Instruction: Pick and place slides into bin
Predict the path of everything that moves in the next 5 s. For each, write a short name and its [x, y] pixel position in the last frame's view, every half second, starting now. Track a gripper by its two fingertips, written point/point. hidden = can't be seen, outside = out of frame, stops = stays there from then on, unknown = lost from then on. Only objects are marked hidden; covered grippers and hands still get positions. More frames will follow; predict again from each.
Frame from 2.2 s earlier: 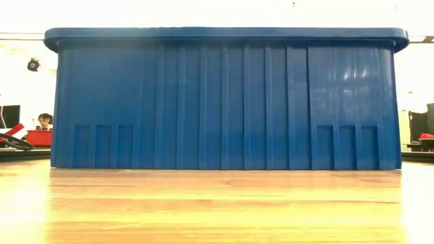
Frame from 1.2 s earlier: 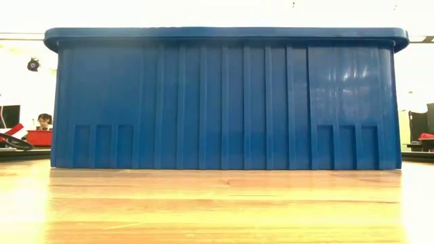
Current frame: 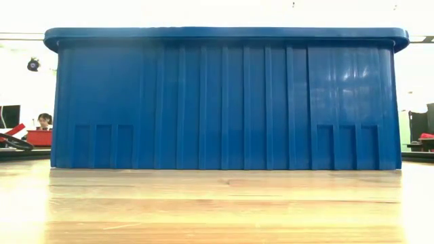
black slide sandal: hidden hidden hidden hidden [201, 1] [197, 21] hidden hidden hidden hidden hidden
left gripper: outside outside outside outside outside [190, 37]/[199, 34] [175, 70]/[184, 66] [167, 94]/[178, 91] [161, 121]/[174, 118] [157, 122]/[180, 118] [160, 111]/[183, 107]

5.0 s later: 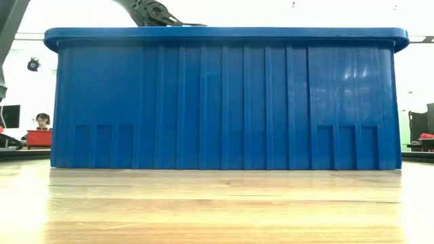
left gripper: [160, 111]/[183, 107] [166, 89]/[187, 85] [180, 42]/[197, 37] outside [119, 19]/[123, 3] [114, 0]/[107, 2] [97, 3]/[92, 5] [101, 11]/[97, 13] [100, 7]/[96, 10] [102, 11]/[98, 14] [104, 16]/[100, 19]

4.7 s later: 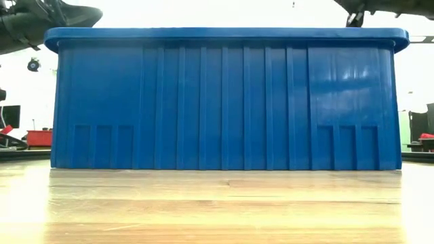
left gripper: [102, 12]/[98, 16] [106, 19]/[102, 21] [108, 24]/[104, 26] stops
right gripper: outside [345, 8]/[350, 6] [342, 23]/[346, 18] [342, 26]/[346, 22] stops

